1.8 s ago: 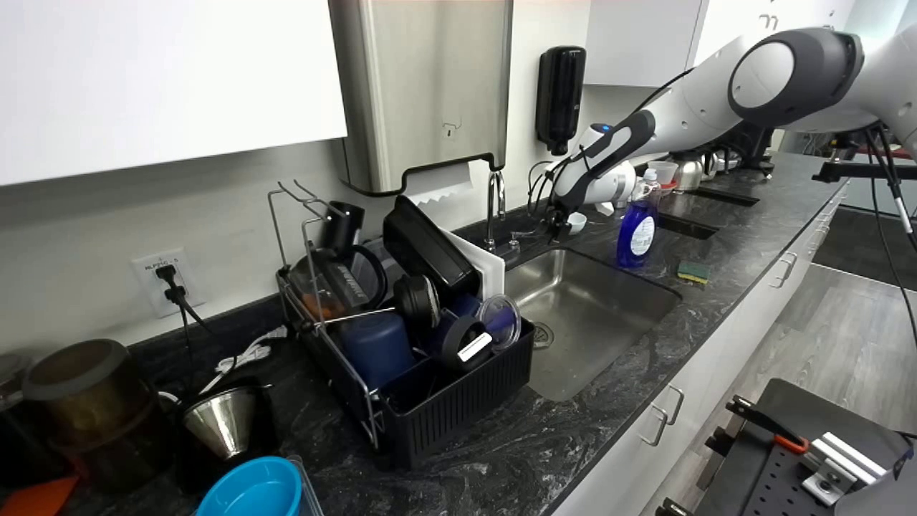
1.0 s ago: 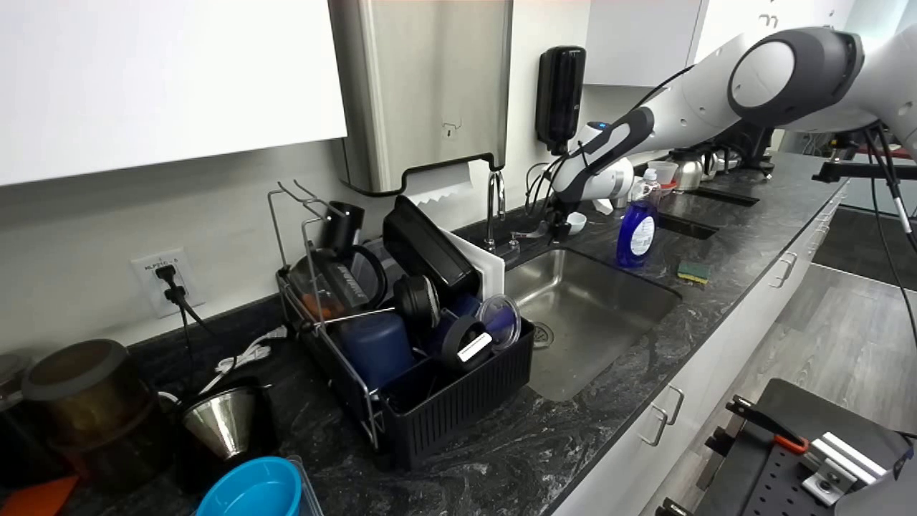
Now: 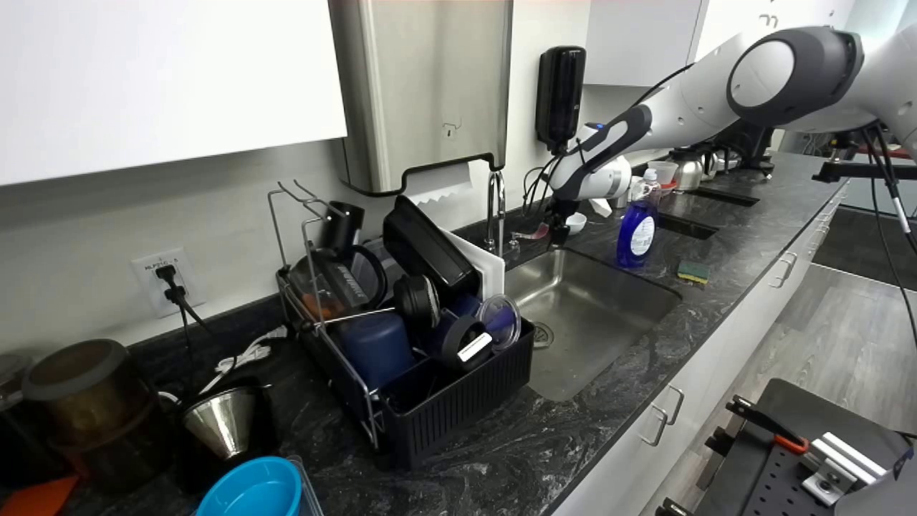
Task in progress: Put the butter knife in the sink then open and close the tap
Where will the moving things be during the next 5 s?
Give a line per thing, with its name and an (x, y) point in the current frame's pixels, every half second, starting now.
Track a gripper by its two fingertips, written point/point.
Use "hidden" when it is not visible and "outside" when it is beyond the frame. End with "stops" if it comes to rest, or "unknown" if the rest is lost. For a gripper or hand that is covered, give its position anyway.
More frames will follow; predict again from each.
gripper: (544, 230)/(550, 250) (544, 230)/(550, 250) (543, 231)/(550, 250) (542, 232)/(548, 252) (541, 233)/(548, 252) (541, 233)/(547, 252) (539, 223)/(544, 243) (544, 206)/(547, 227) (555, 189)/(555, 210) (562, 189)/(563, 208) (571, 203)/(574, 218)

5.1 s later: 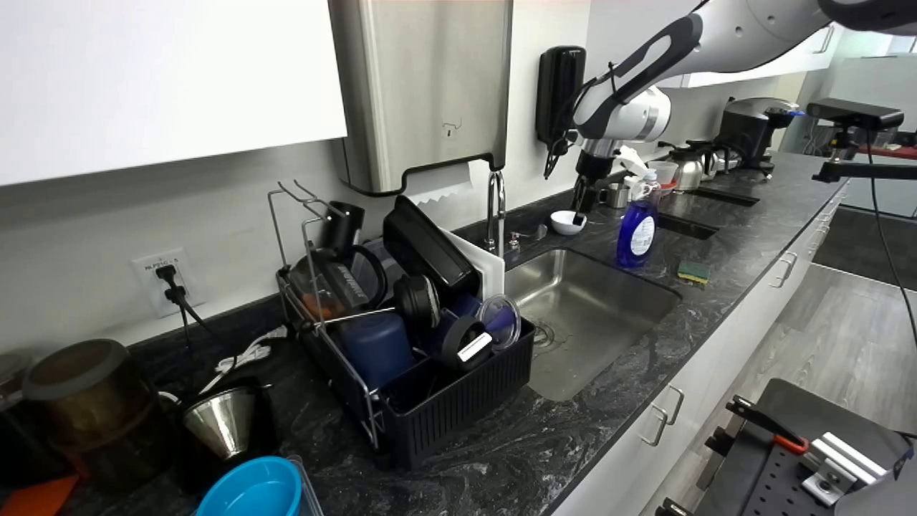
gripper: (574, 209)/(577, 224) (570, 218)/(576, 232) (567, 228)/(573, 241) (558, 239)/(564, 252) (550, 239)/(557, 254) (546, 237)/(552, 254) (540, 235)/(547, 253) stops

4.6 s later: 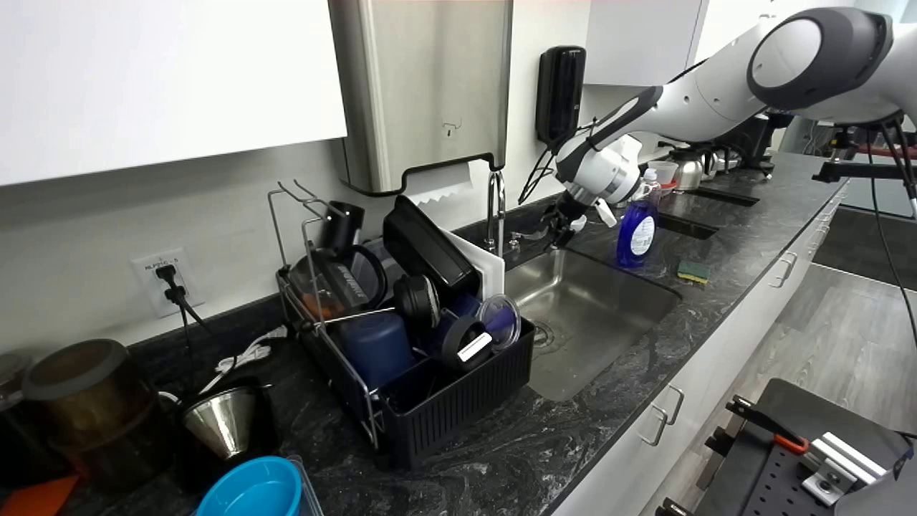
gripper: (539, 232)/(546, 252) (541, 231)/(547, 252) (540, 230)/(546, 252) (540, 230)/(546, 252) (540, 230)/(547, 252) (540, 230)/(546, 252) (548, 225)/(551, 247) (564, 223)/(565, 246) (582, 227)/(582, 250) (601, 220)/(598, 244) (607, 223)/(601, 247)

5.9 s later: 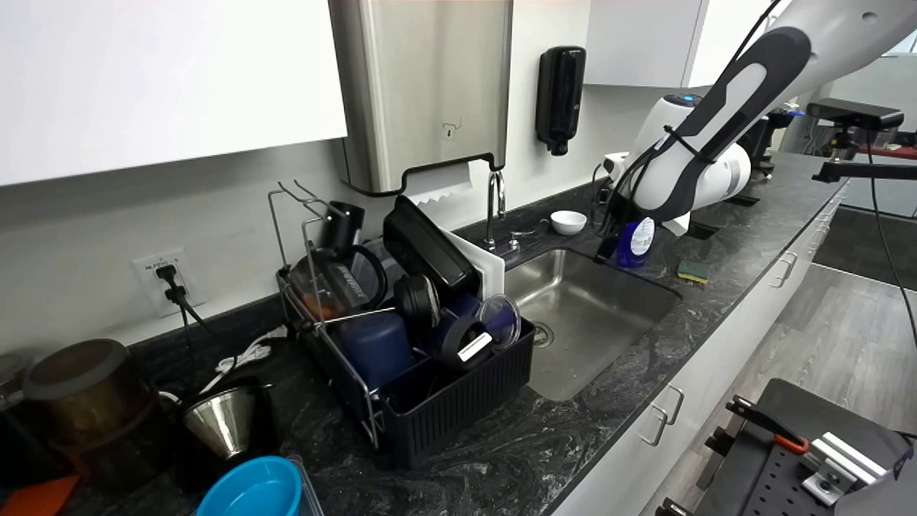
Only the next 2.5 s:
gripper: (607, 237)/(598, 262) (615, 239)/(606, 263) (629, 234)/(617, 255) (647, 231)/(634, 250) (648, 234)/(629, 251) (639, 247)/(622, 265)

